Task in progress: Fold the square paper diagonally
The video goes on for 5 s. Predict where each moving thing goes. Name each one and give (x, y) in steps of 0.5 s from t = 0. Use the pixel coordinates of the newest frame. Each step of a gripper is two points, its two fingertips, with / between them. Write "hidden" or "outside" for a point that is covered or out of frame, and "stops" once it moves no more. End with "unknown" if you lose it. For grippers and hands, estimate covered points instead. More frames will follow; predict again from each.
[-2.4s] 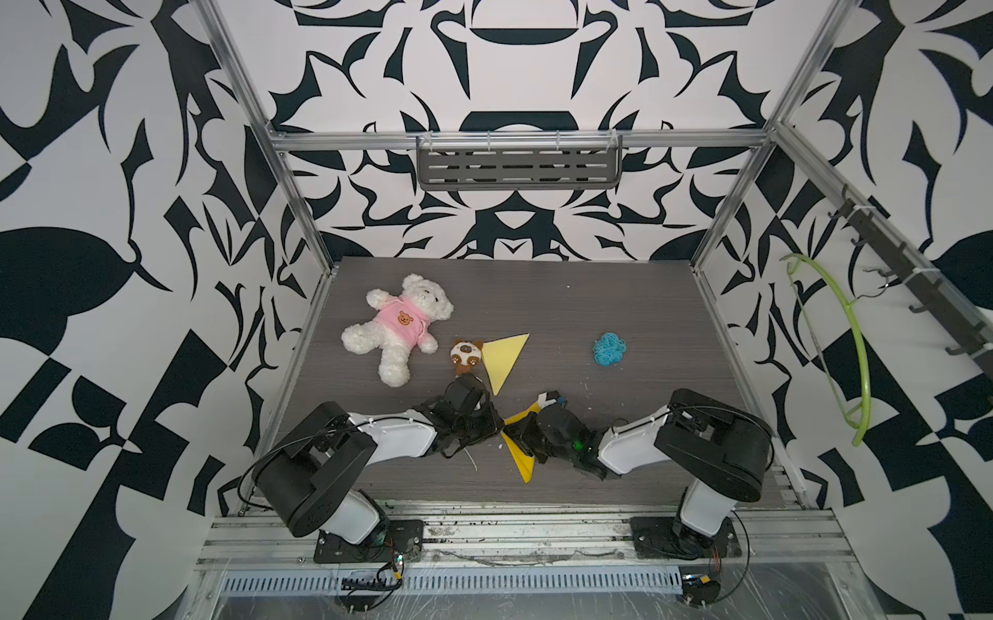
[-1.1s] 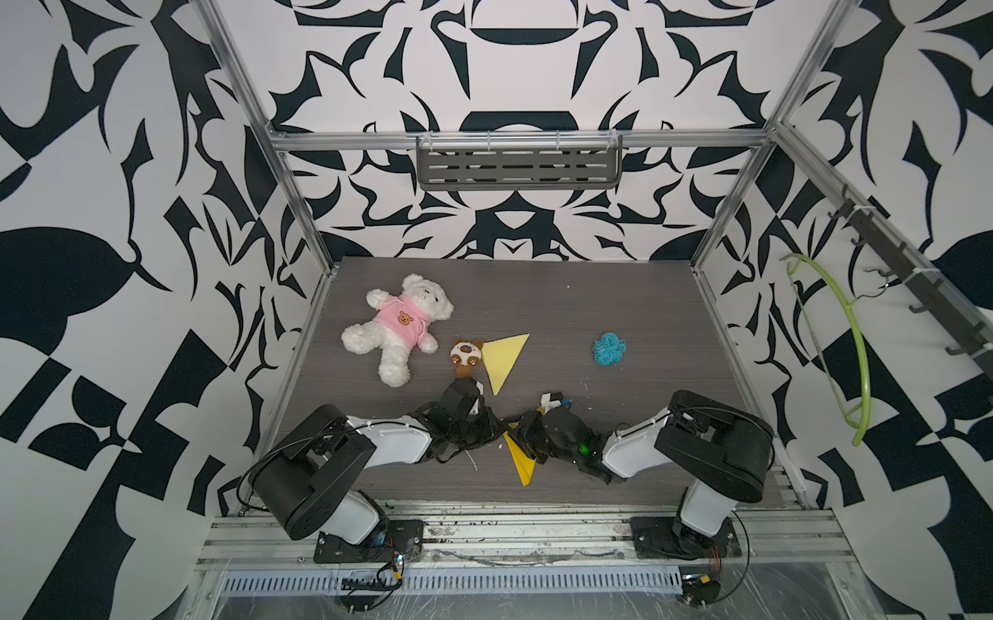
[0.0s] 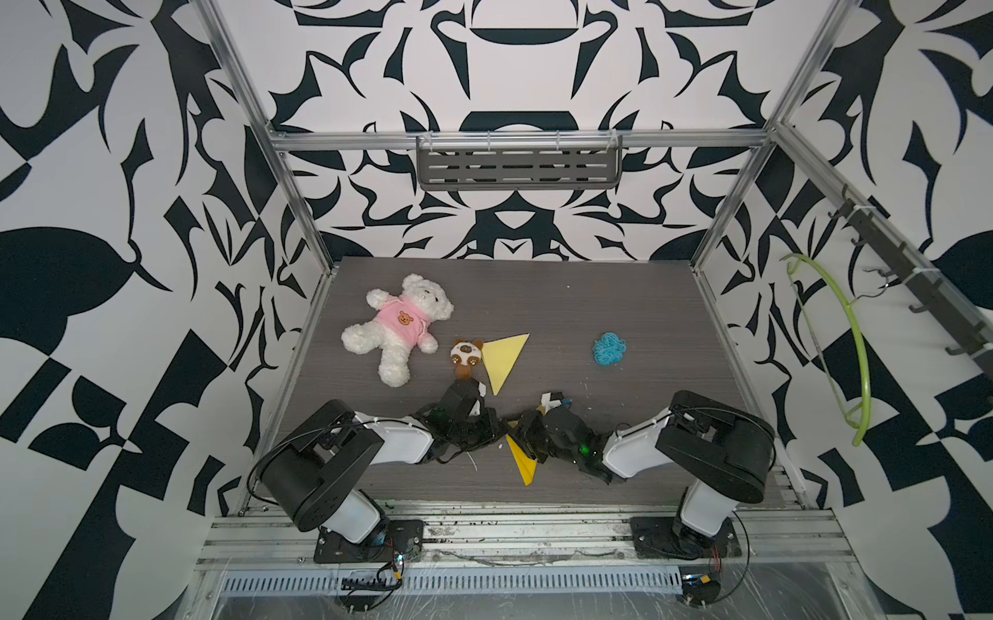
bright yellow square paper: (524, 443) (526, 439) (527, 434) (526, 432) (523, 431) (521, 431) (520, 426) (527, 412) (531, 411) stops
robot's left gripper: (509, 433)/(509, 433) (505, 439)/(505, 439) (514, 423)/(514, 423) (513, 422)/(513, 422) (511, 423)/(511, 423) (509, 422)/(509, 422) (512, 409)/(512, 409) (511, 412)/(511, 412) (517, 400)/(517, 400) (520, 393)/(520, 393) (521, 387)/(521, 387)
robot's right gripper: (503, 422)/(510, 433) (518, 412)/(531, 424) (538, 421)/(547, 424) (533, 426)/(541, 428) (527, 428)/(535, 430) (527, 432)/(534, 433) (526, 430)/(537, 432) (528, 425)/(544, 428) (533, 414)/(552, 425) (536, 408)/(549, 417) (540, 409)/(553, 416)

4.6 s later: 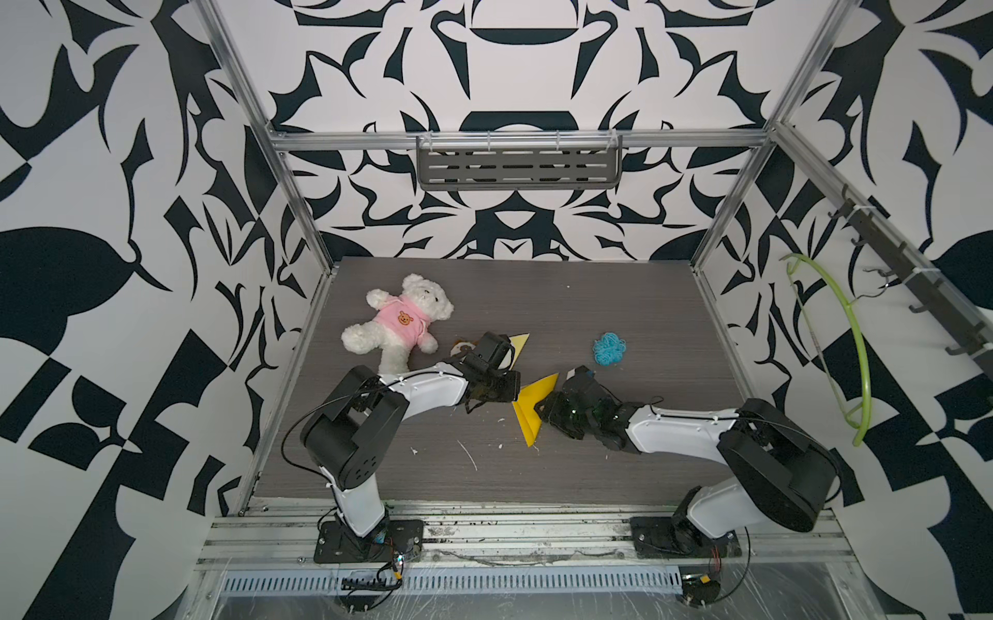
bright yellow square paper: (534, 408) (534, 403) (538, 389) (538, 399) (537, 415) (537, 431) (532, 429) (568, 412) (554, 403) (552, 395) (549, 391)
robot's left gripper: (520, 393)/(520, 393) (521, 385)/(521, 385) (518, 387)/(518, 387) (521, 387)/(521, 387) (549, 409)/(549, 409) (554, 416)/(554, 416) (560, 410)/(560, 410) (581, 393)/(581, 393) (578, 375)/(578, 375) (575, 360)/(575, 360) (561, 359)/(561, 359)
robot's right gripper: (536, 407)/(549, 416) (539, 408)/(553, 416) (537, 406)/(553, 414) (553, 384)/(569, 399) (550, 377)/(562, 387) (561, 386)/(575, 393) (582, 403)/(599, 409) (598, 414)/(605, 416) (588, 424)/(592, 425) (570, 409)/(572, 410) (558, 393)/(558, 394)

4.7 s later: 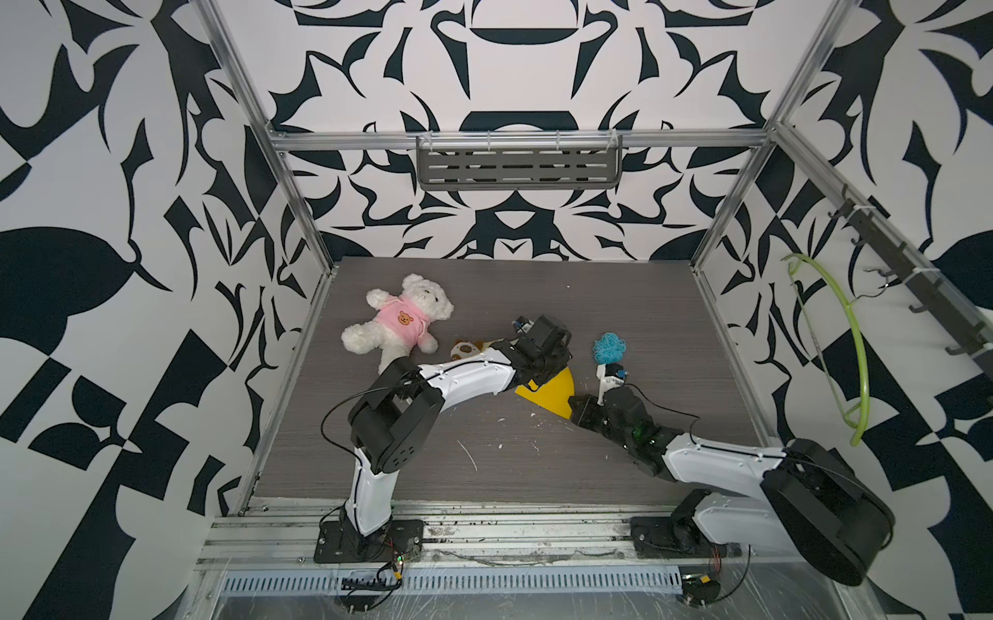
bright yellow square paper: (551, 392) (549, 391) (546, 390) (545, 389) (545, 391) (546, 393) (542, 405) (537, 419) (532, 423) stops
robot's left gripper: (566, 361)/(566, 361) (561, 360)/(561, 360) (554, 360)/(554, 360) (550, 369)/(550, 369) (545, 371)/(545, 371) (544, 371)/(544, 371) (530, 392)/(530, 392) (525, 400)/(525, 400) (519, 409)/(519, 409) stops
robot's right gripper: (569, 400)/(570, 400) (553, 395)/(553, 395) (559, 402)/(559, 402) (563, 401)/(563, 401) (564, 403)/(568, 405) (570, 408)/(570, 408) (570, 407)/(571, 408) (565, 406)/(570, 409) (558, 417)/(562, 419) (554, 424)/(557, 425) (545, 431)/(546, 432)

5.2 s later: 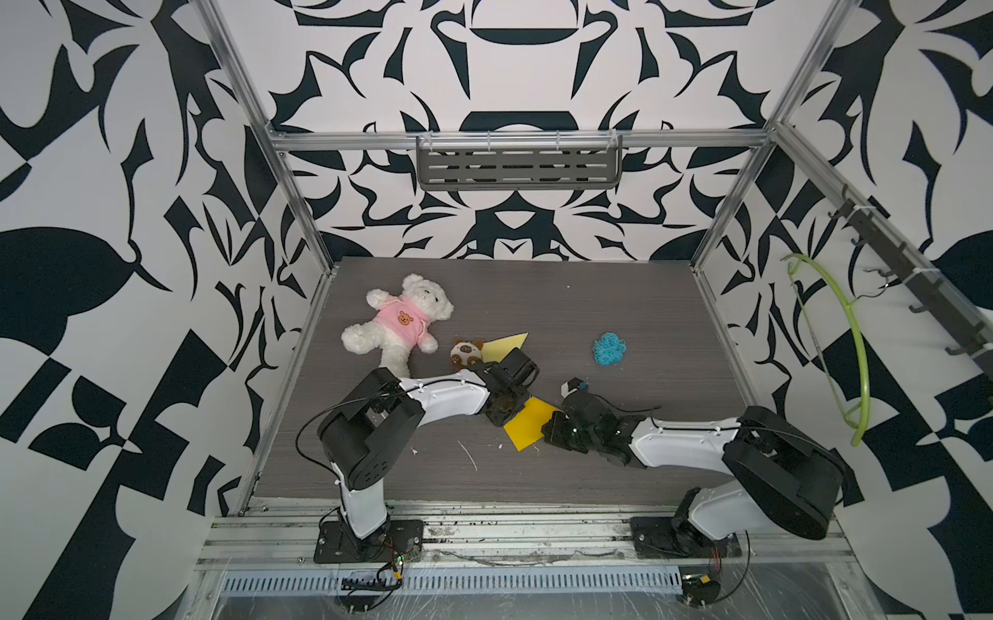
robot's left gripper: (519, 408)/(519, 408) (517, 419)/(517, 419) (515, 432)/(515, 432) (519, 435)/(519, 435) (517, 439)/(517, 439) (517, 444)/(517, 444) (519, 448)/(519, 448) (518, 448)/(518, 448) (526, 447)/(526, 447) (522, 454)/(522, 454) (528, 450)/(528, 450)

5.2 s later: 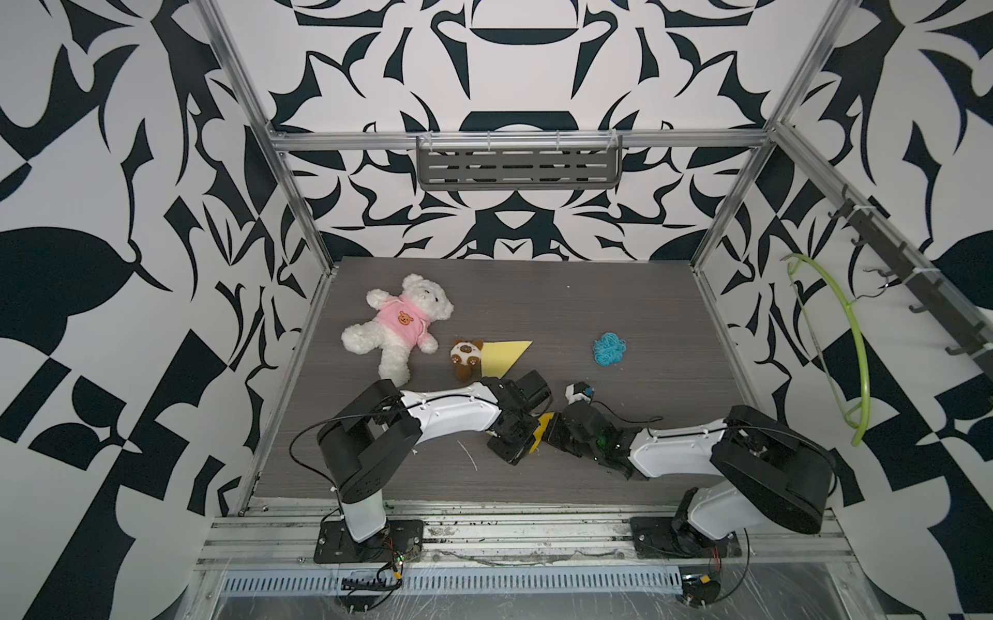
robot's right gripper: (542, 427)/(542, 427) (542, 427)/(543, 427) (542, 427)/(543, 427) (542, 428)/(543, 428) (542, 428)/(543, 428) (542, 428)/(543, 428) (542, 427)/(544, 428) (557, 434)/(567, 437) (561, 417)/(561, 417) (544, 408)/(544, 408) (543, 417)/(543, 417)

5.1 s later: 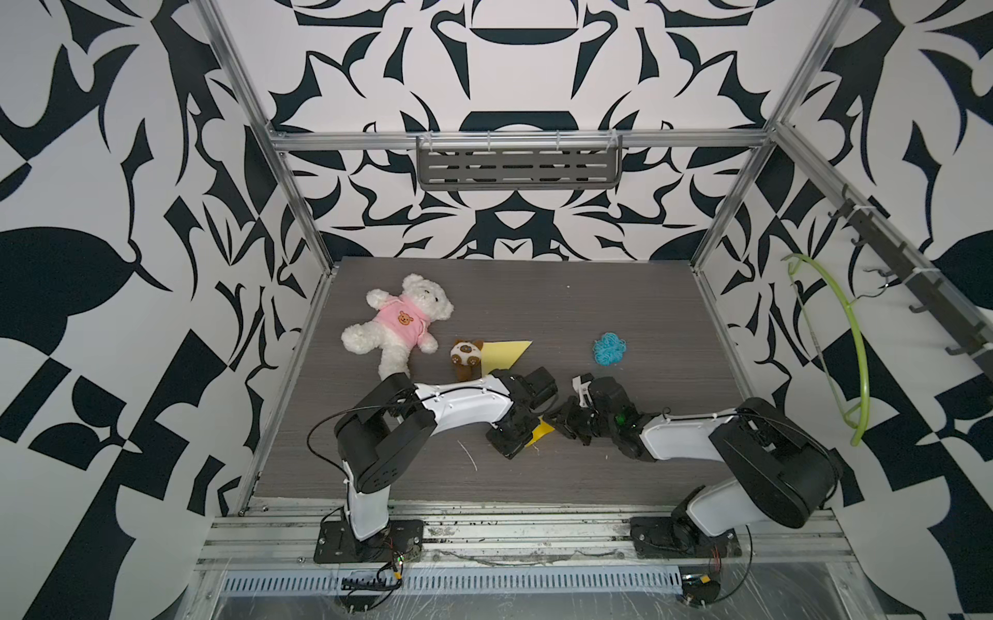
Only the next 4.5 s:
robot's right gripper: (545, 418)/(545, 418) (547, 418)/(548, 418) (535, 413)/(537, 414) (533, 423)/(534, 424) (537, 420)/(538, 420) (533, 409)/(535, 410) (527, 429)/(529, 431) (532, 428)/(533, 429) (536, 419)/(537, 420) (545, 420)/(546, 421)

